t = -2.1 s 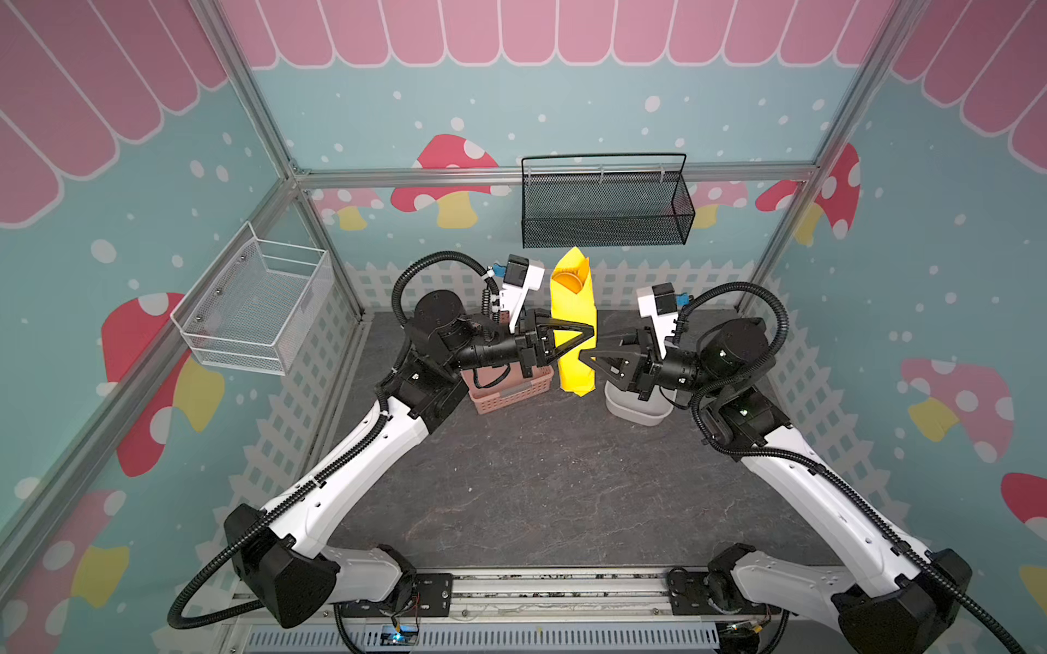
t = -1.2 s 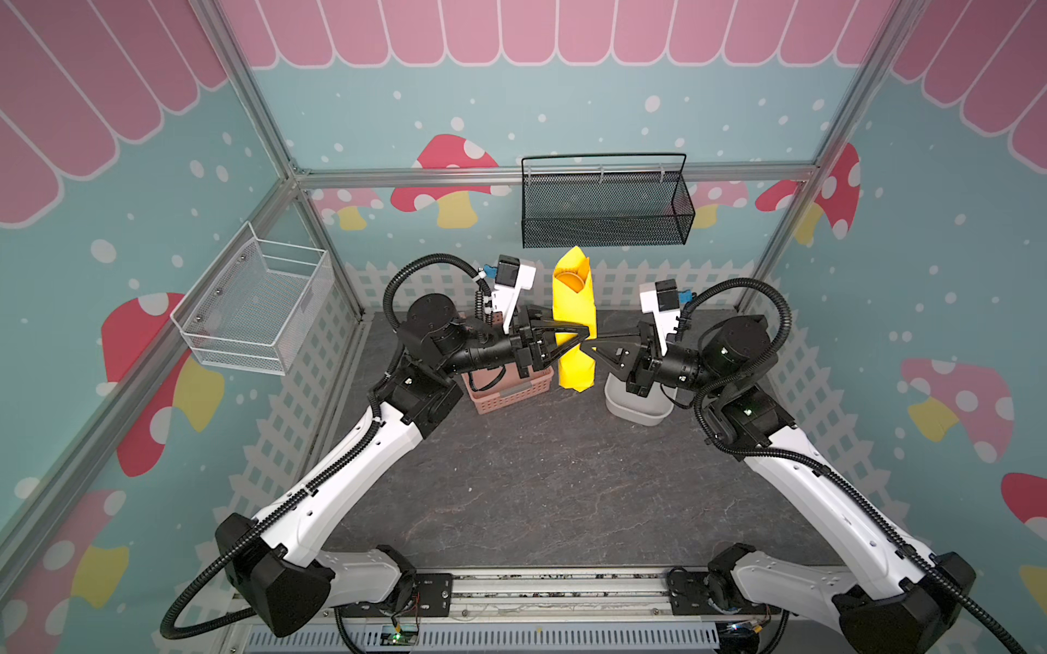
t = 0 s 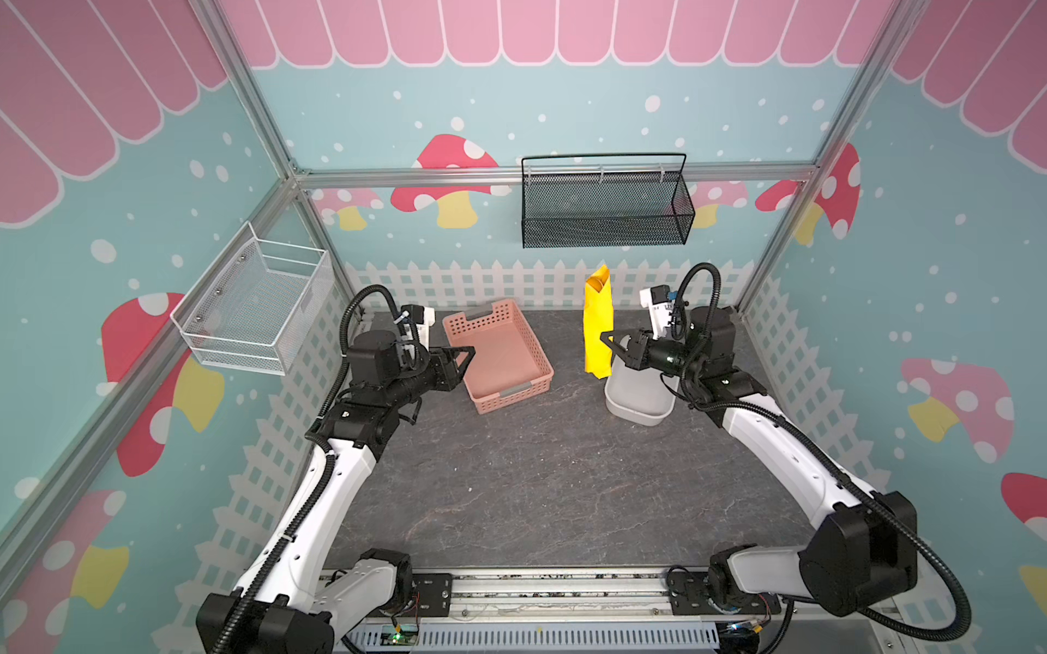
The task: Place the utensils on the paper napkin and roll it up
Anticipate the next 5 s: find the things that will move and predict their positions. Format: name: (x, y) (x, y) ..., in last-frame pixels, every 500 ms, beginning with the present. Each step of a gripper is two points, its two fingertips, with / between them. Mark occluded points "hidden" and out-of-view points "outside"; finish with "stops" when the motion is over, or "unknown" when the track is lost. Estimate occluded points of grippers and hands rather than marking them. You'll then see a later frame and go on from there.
yellow rolled napkin: (599, 322) (615, 343) (633, 361) (629, 372) (626, 371) (625, 369) (625, 367) (620, 360) (586, 328) (532, 327) (508, 331)
robot's left gripper: (459, 350)/(473, 350) (451, 359)/(465, 359) (449, 360)/(464, 360) (449, 360)/(464, 360) (448, 360)/(462, 359) (446, 360)/(461, 360) (445, 361)/(460, 359) (445, 360)/(459, 359) (446, 362)/(459, 360) (449, 370)/(462, 367) (447, 373)/(460, 369)
robot's right gripper: (602, 336)/(604, 335) (618, 352)/(619, 352) (636, 368)/(637, 369) (630, 374)/(631, 375) (627, 377)/(628, 379) (628, 377)/(630, 379) (627, 374)/(628, 376) (630, 367)/(631, 368) (598, 333)/(599, 334) (532, 330)/(533, 331) (508, 338)/(509, 338)

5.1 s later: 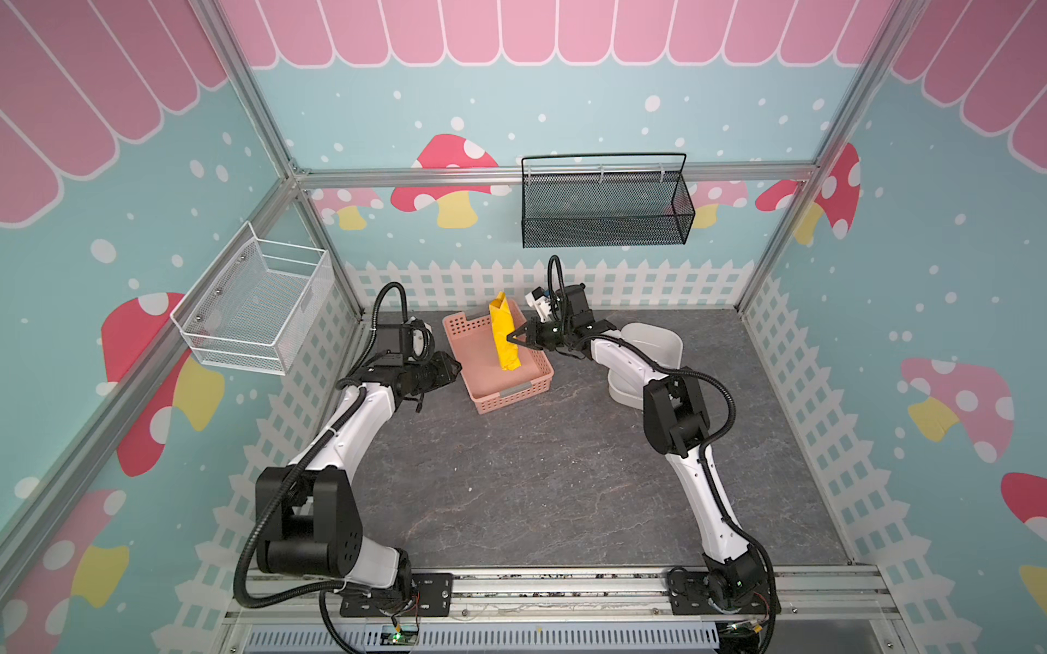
yellow rolled napkin: (505, 332) (507, 331) (519, 331) (537, 340) (538, 349) (529, 362) (525, 369) (527, 367) stops
pink plastic basket: (497, 356) (502, 356) (524, 360) (548, 365) stops
robot's left gripper: (447, 371)/(460, 367) (453, 373)/(464, 369) (488, 373)/(489, 372) (513, 374)/(518, 373) (492, 372)/(502, 368) (461, 360)/(472, 357) (460, 373)/(471, 370) stops
robot's right gripper: (508, 337)/(509, 338) (509, 338)/(510, 338) (520, 335)/(521, 336) (548, 349)/(549, 349) (540, 352)/(541, 353) (530, 369)/(531, 370) (528, 373)/(529, 374) (530, 370)/(535, 373) (529, 367)/(537, 372) stops

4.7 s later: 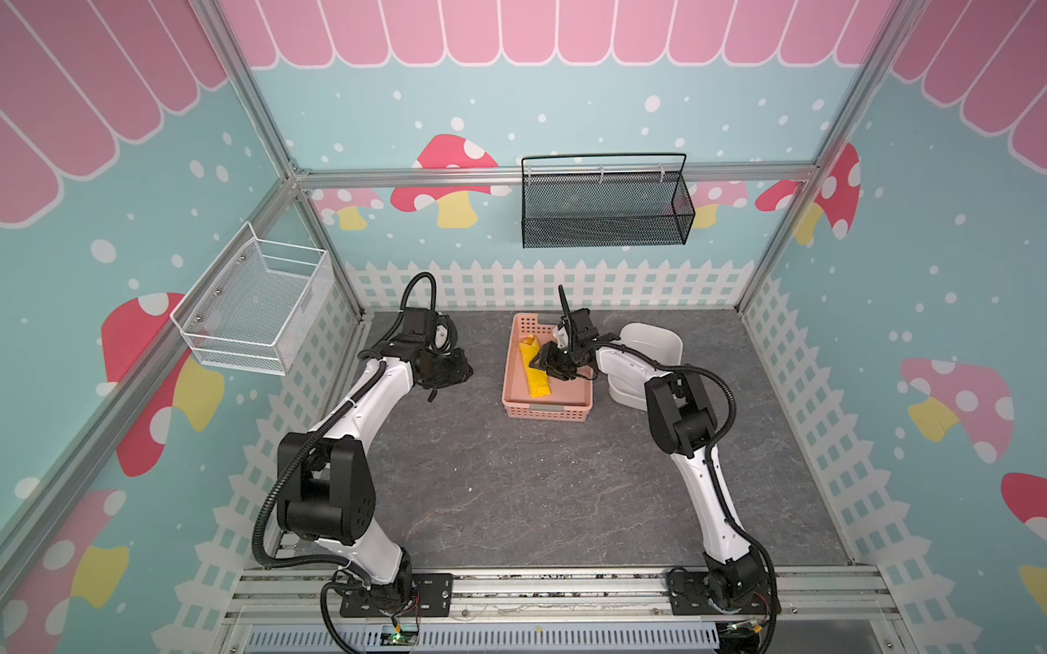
robot's left gripper: (462, 374)/(471, 372) (462, 374)/(472, 372) (463, 374)/(472, 372) (456, 377)/(479, 370) (449, 379)/(483, 370) (436, 378)/(472, 366) (422, 385)/(459, 372) (413, 391)/(450, 378) (394, 388)/(433, 376) (400, 397)/(440, 390) (397, 391)/(438, 385)
robot's right gripper: (530, 364)/(543, 371) (533, 364)/(547, 371) (536, 361)/(550, 367) (539, 347)/(558, 353) (561, 350)/(592, 355) (638, 353)/(675, 361) (691, 378)/(731, 390) (674, 377)/(710, 385) (667, 381)/(704, 381) (670, 390)/(708, 387) (670, 391)/(711, 387)

